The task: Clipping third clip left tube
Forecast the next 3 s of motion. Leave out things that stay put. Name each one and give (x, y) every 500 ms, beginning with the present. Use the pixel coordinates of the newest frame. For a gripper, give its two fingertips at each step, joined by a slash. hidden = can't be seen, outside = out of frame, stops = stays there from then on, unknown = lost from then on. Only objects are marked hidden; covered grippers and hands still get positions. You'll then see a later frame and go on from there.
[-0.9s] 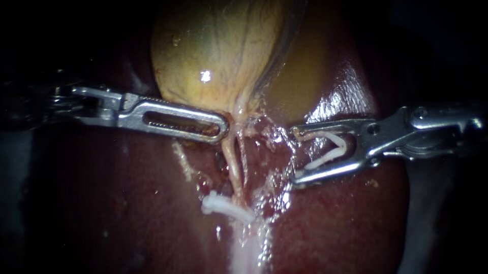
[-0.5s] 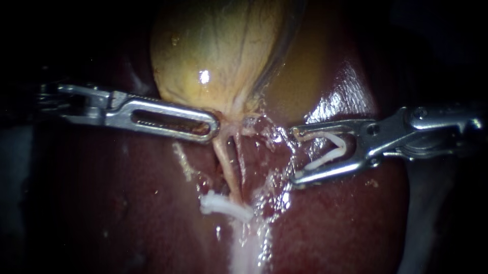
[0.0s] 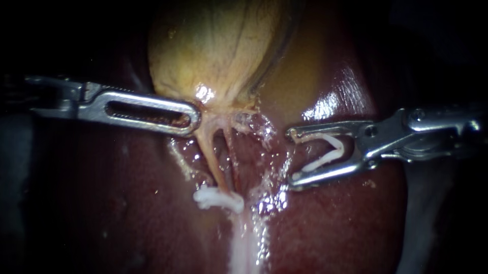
white surgical clip: (323, 151) (281, 156) (252, 163) (225, 167) (204, 169) (200, 167) (197, 166)
pale tissue duct: (213, 162) (213, 162) (212, 161) (209, 159) stops
right gripper: (288, 132)/(290, 183) (249, 136)/(246, 186) (228, 142)/(214, 194) (208, 147)/(186, 198) (187, 151)/(162, 195) (180, 156)/(164, 188) (173, 161)/(165, 180)

